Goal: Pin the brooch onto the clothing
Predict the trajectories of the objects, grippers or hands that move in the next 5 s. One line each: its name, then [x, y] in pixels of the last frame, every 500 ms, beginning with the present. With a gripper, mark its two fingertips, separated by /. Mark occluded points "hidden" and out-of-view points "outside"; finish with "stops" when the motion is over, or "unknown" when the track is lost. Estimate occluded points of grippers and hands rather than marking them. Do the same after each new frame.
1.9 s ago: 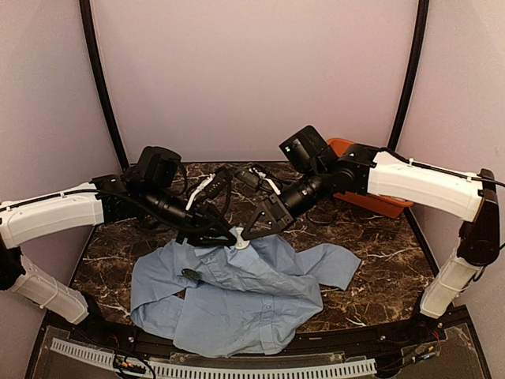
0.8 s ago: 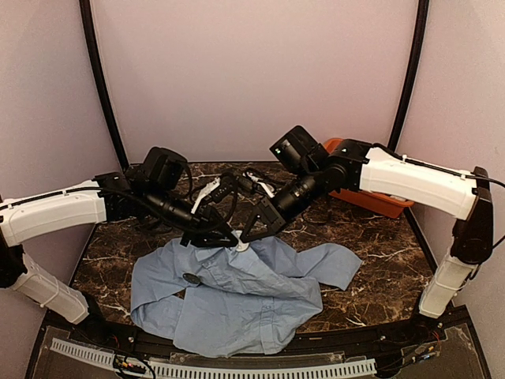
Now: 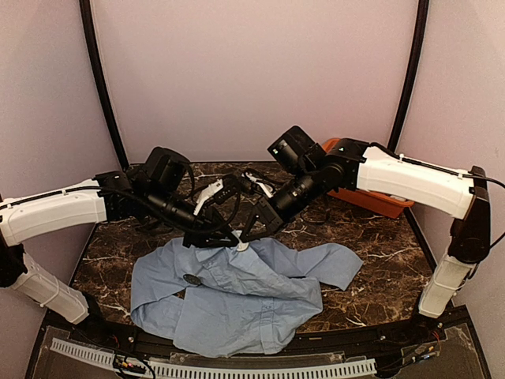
pink brooch with white back: [241, 243] [243, 246] [241, 244] [238, 241] [237, 239] [237, 235] stops
dark round brooch: [193, 280] [193, 280] [192, 278] [191, 275] [189, 273] stops
robot's left gripper: [236, 237]/[237, 242] [237, 240]/[238, 246] [236, 241]/[237, 248] [231, 235]/[232, 242] [232, 234]/[231, 242] [231, 229]/[231, 236] [229, 224]/[228, 231] [229, 220]/[227, 229] [230, 227]/[229, 236] stops
robot's right gripper: [242, 240]/[242, 239] [243, 242]/[244, 242] [244, 243]/[244, 243] [240, 238]/[240, 238] [237, 235]/[238, 235] [240, 227]/[241, 228] stops

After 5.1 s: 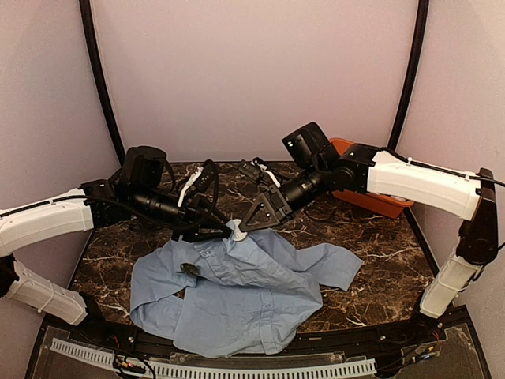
pink brooch with white back: [239, 232] [237, 234] [238, 236] [238, 238] [238, 240] [238, 241] [238, 242] [238, 241] [239, 241] [240, 243] [241, 245]
dark round brooch: [190, 269] [189, 271] [189, 273] [190, 274] [191, 277] [191, 278] [191, 278] [191, 278] [191, 279] stops
robot's left gripper: [231, 225]/[230, 233] [231, 225]/[230, 232] [232, 228]/[232, 235] [232, 231]/[232, 237] [233, 234]/[234, 239] [233, 233]/[234, 239] [234, 235]/[235, 241] stops
robot's right gripper: [241, 229]/[241, 229] [239, 231]/[239, 231] [239, 233]/[239, 233] [239, 235]/[239, 235] [239, 237]/[240, 237] [239, 237]/[240, 237] [238, 238]/[239, 238] [238, 237]/[239, 237] [239, 238]/[240, 237] stops

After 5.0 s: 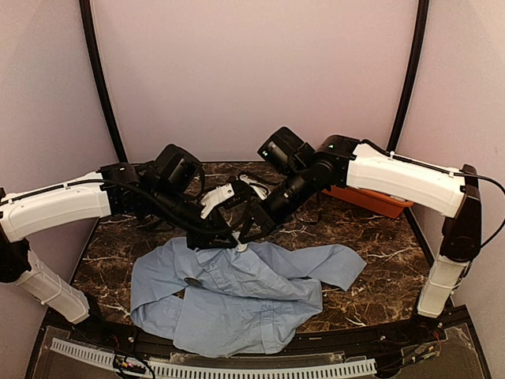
pink brooch with white back: [241, 245] [241, 245] [234, 236] [234, 235] [236, 242] [237, 242] [237, 242] stops
robot's left gripper: [233, 237]/[235, 243] [231, 238]/[234, 245] [225, 227]/[227, 234] [220, 218]/[225, 231] [211, 200]/[220, 221] [224, 216]/[227, 238] [227, 221]/[230, 240] [230, 223]/[232, 240] [231, 226]/[234, 240] [233, 229]/[234, 240] [233, 231]/[235, 238]
robot's right gripper: [241, 241]/[241, 241] [240, 241]/[241, 241] [235, 234]/[236, 233] [235, 232]/[235, 232] [237, 238]/[238, 238] stops

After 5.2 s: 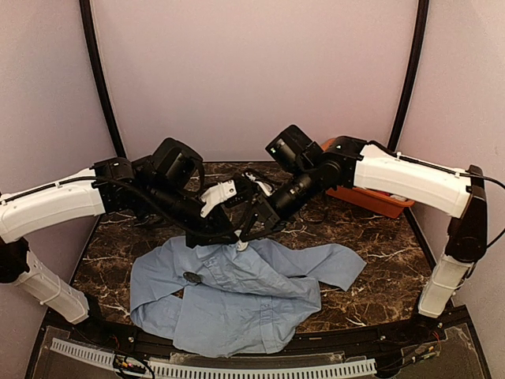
pink brooch with white back: [241, 243] [242, 246] [244, 249] [246, 251] [247, 251] [244, 246] [240, 241] [244, 240] [229, 269] [219, 292] [217, 298]
dark round brooch: [193, 277] [193, 278] [193, 279] [194, 279] [194, 278] [193, 275] [192, 273] [193, 272] [192, 289] [191, 298] [190, 300]
robot's left gripper: [234, 232]/[236, 239] [235, 235]/[237, 243] [237, 238]/[239, 246] [241, 240]/[242, 248] [241, 240]/[243, 251] [238, 233]/[240, 247] [225, 214]/[232, 235] [216, 202]/[226, 226] [211, 213]/[222, 237] [188, 210]/[204, 230] [164, 224]/[185, 238]
robot's right gripper: [242, 239]/[242, 239] [241, 241]/[242, 241] [242, 243]/[243, 244] [246, 245]/[247, 245] [247, 246]/[248, 246] [245, 241]/[246, 241] [241, 235]/[242, 235] [246, 235]/[246, 235] [245, 229]/[248, 234] [244, 201]/[249, 205] [249, 233]/[257, 231]

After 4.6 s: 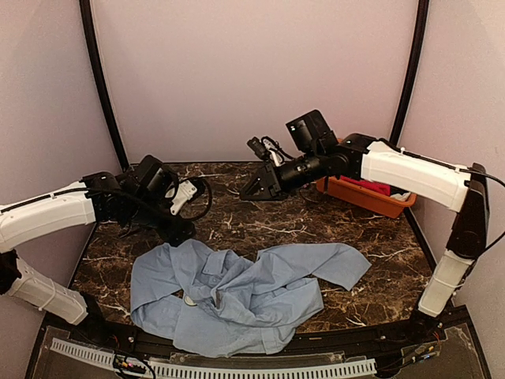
light blue shirt: [237, 295] [237, 295] [237, 295] [237, 294] [238, 292] [244, 281] [248, 272] [248, 272] [248, 272] [246, 265] [243, 255]
pink brooch with white back: [217, 298] [217, 298] [217, 298] [218, 296] [224, 282] [250, 257] [268, 239] [268, 239] [268, 239] [266, 232] [263, 223]
dark round brooch: [190, 300] [190, 300] [190, 300] [190, 300] [193, 297] [209, 276] [220, 261] [220, 261] [221, 259] [220, 248] [215, 238]
robot's left gripper: [177, 215]/[194, 233] [168, 228]/[189, 241] [176, 240]/[195, 250] [178, 252]/[191, 260] [181, 252]/[182, 252] [195, 198]/[196, 199] [198, 204]/[214, 210] [206, 221]/[224, 231] [217, 223]/[219, 224] [205, 205]/[206, 205] [190, 190]/[203, 195]
robot's right gripper: [241, 197]/[248, 198] [248, 232]/[257, 231] [243, 248]/[251, 246] [240, 267]/[242, 267] [254, 240]/[255, 240] [300, 183]/[301, 183] [300, 192]/[310, 189] [280, 210]/[289, 208] [281, 219]/[290, 217] [281, 221]/[290, 219] [299, 199]/[307, 197]

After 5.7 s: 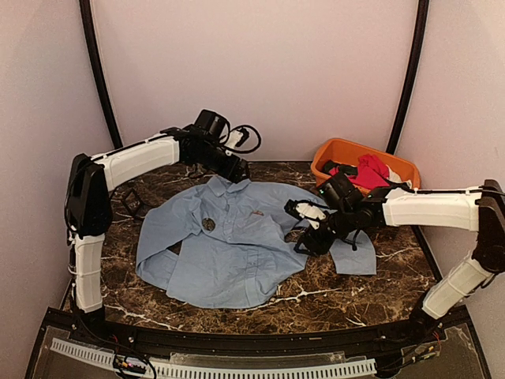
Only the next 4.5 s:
light blue shirt: [238, 241] [238, 241] [238, 241] [235, 254] [235, 253] [235, 253] [235, 253] [236, 248] [234, 236] [234, 236]
pink brooch with white back: [257, 212] [257, 212] [257, 212] [259, 220] [252, 211] [251, 210] [251, 210] [255, 206] [257, 200] [257, 200]
dark round brooch: [208, 224] [208, 224] [208, 224] [217, 232] [212, 228] [211, 227] [211, 227] [213, 222] [215, 212] [215, 212]
robot's left gripper: [228, 167]/[247, 175] [234, 196]/[250, 205] [236, 203]/[251, 211] [233, 196]/[250, 205] [223, 189]/[243, 198] [219, 155]/[243, 162] [184, 195]/[204, 202] [188, 193]/[207, 200] [179, 180]/[204, 188] [143, 182]/[169, 189]
robot's right gripper: [295, 249]/[305, 237] [275, 278]/[279, 260] [271, 280]/[273, 268] [263, 311]/[263, 307] [269, 284]/[273, 272] [267, 210]/[275, 206] [263, 208]/[270, 207] [283, 197]/[291, 198] [273, 181]/[298, 177] [308, 187]/[328, 177]

